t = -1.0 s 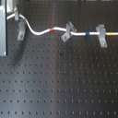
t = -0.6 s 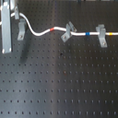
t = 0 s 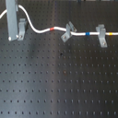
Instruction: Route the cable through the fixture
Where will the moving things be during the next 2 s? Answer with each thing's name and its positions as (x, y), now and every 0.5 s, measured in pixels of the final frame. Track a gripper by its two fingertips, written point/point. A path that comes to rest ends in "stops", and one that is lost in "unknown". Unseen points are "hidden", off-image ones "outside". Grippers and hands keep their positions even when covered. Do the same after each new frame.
white cable with colored bands: (55, 28) (56, 27) (57, 27) (57, 27) (58, 27)
robot gripper: (17, 11)/(16, 7) (17, 16)/(17, 12) (16, 22)/(16, 17) (15, 27)/(14, 22) (14, 32)/(13, 27)

